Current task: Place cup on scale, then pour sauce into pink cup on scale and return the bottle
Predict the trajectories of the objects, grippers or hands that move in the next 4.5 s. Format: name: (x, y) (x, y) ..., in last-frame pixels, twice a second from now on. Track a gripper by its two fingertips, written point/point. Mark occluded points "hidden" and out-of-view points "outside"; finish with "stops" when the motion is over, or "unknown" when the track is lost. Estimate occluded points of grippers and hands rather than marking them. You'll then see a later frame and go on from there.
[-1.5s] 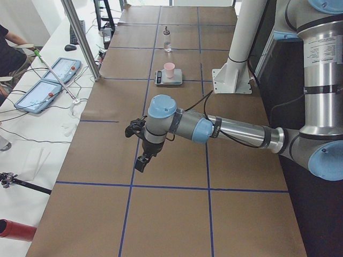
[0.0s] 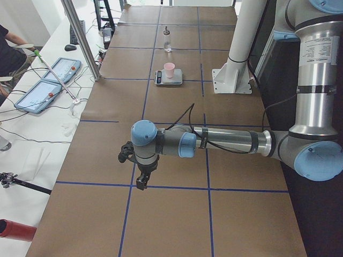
robot's left gripper: (146, 187)/(155, 169) (141, 184)/(150, 166) (141, 182)/(147, 163) (142, 182)/(146, 163) (142, 182)/(146, 163) (142, 182)/(146, 163) (143, 182)/(146, 163) (145, 185)/(148, 166) (146, 188)/(149, 169) (146, 188)/(149, 169)

